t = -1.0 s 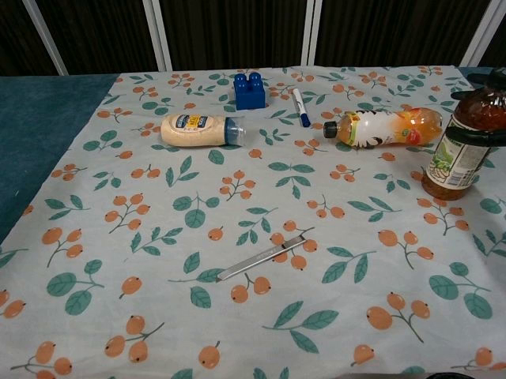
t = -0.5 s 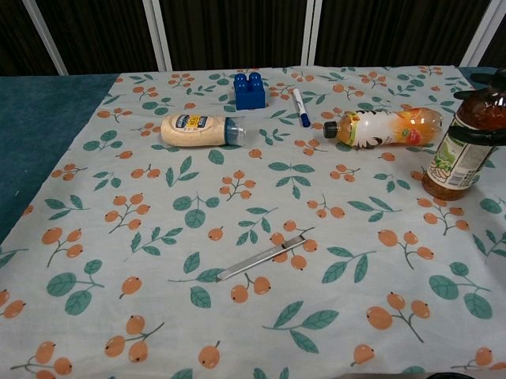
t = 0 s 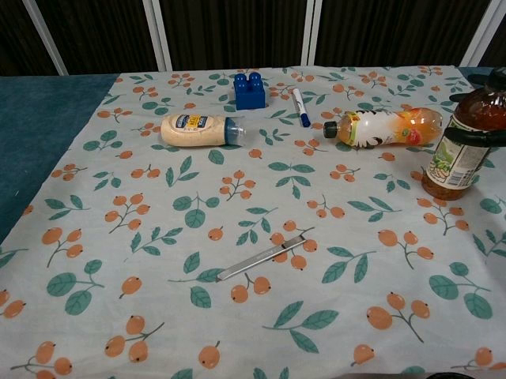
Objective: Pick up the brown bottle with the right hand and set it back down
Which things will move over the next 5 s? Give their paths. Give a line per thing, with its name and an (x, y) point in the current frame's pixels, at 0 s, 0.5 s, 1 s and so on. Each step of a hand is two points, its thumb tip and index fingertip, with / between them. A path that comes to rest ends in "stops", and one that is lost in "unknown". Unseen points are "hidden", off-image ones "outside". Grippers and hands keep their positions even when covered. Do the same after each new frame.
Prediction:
brown tea bottle with green and white label: (467, 140) (467, 139) (465, 121) (467, 62) hidden hidden hidden (488, 9) (431, 6) hidden (491, 26)
black five-fingered robot hand: (446, 133)/(469, 78) (448, 130)/(456, 90) (450, 107)/(448, 79) (458, 41)/(455, 14) outside outside outside outside outside outside (472, 13)/(472, 0)

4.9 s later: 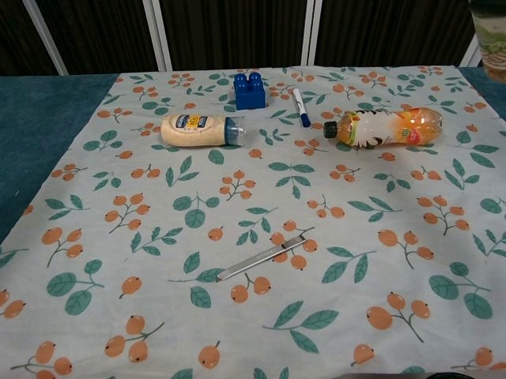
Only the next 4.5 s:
brown tea bottle with green and white label: (493, 28) (483, 21) (467, 39) (453, 67) (442, 104) (426, 128) (417, 144) (440, 150) (431, 151) (429, 151)
black five-fingered robot hand: (473, 2)/(478, 0) (469, 58)/(452, 2) (462, 27)/(453, 1) (444, 40)/(438, 30) (416, 96)/(410, 79) (402, 119)/(399, 95) (394, 138)/(395, 95) (437, 116)/(440, 66) outside outside

